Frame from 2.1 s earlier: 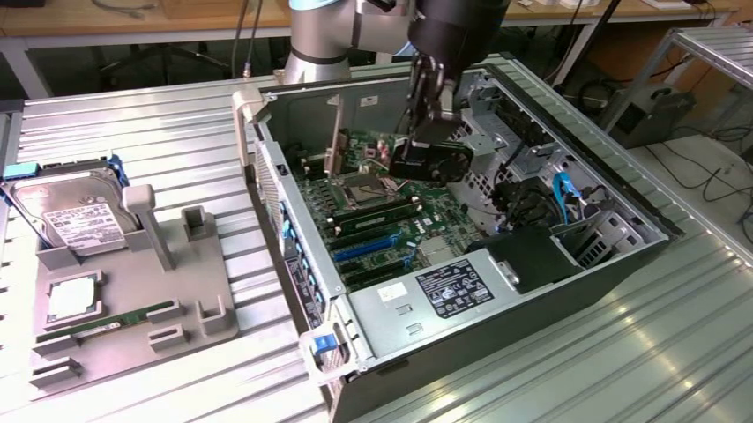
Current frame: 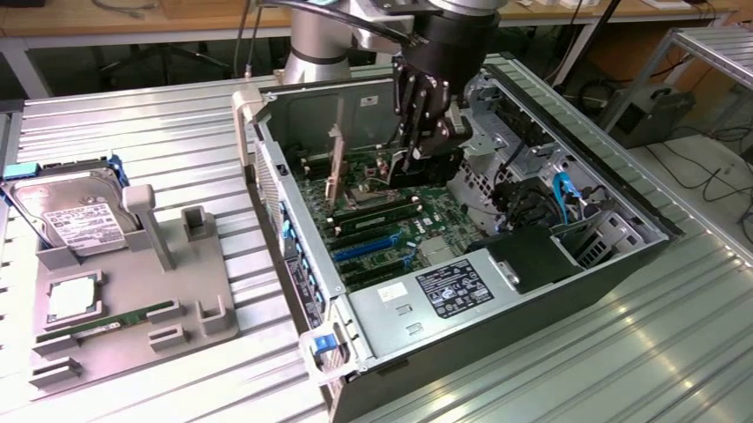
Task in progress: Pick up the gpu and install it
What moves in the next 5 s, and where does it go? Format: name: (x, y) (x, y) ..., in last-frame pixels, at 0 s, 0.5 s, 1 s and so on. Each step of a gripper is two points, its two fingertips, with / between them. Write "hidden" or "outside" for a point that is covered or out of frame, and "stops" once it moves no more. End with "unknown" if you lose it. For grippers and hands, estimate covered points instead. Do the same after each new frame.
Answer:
graphics card: (397, 166) (394, 170) (391, 175) (389, 180) (386, 188) (382, 195) (379, 203) (376, 210) (374, 215) (372, 220) (370, 223)
gripper: (406, 160)/(412, 169) (401, 165)/(407, 175) (398, 170)/(404, 180) (397, 173)/(403, 183) (390, 182)/(395, 192) (387, 189)/(393, 198) (386, 194)/(391, 203) (383, 202)/(389, 211) (381, 207)/(386, 216) (377, 213)/(383, 222) (375, 218)/(380, 227)

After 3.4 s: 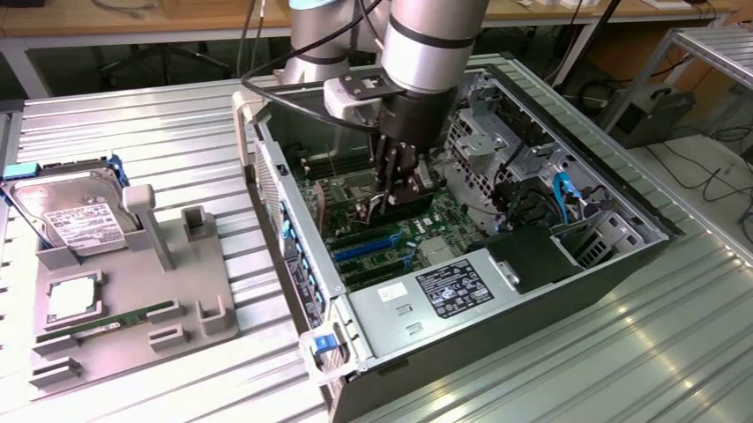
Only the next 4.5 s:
graphics card: (376, 209) (374, 214) (372, 219) (370, 223) (369, 225) (368, 228) stops
gripper: (383, 200)/(389, 210) (381, 206)/(387, 215) (378, 212)/(384, 221) (375, 217)/(381, 226) (375, 219)/(380, 229) (374, 221)/(379, 231) stops

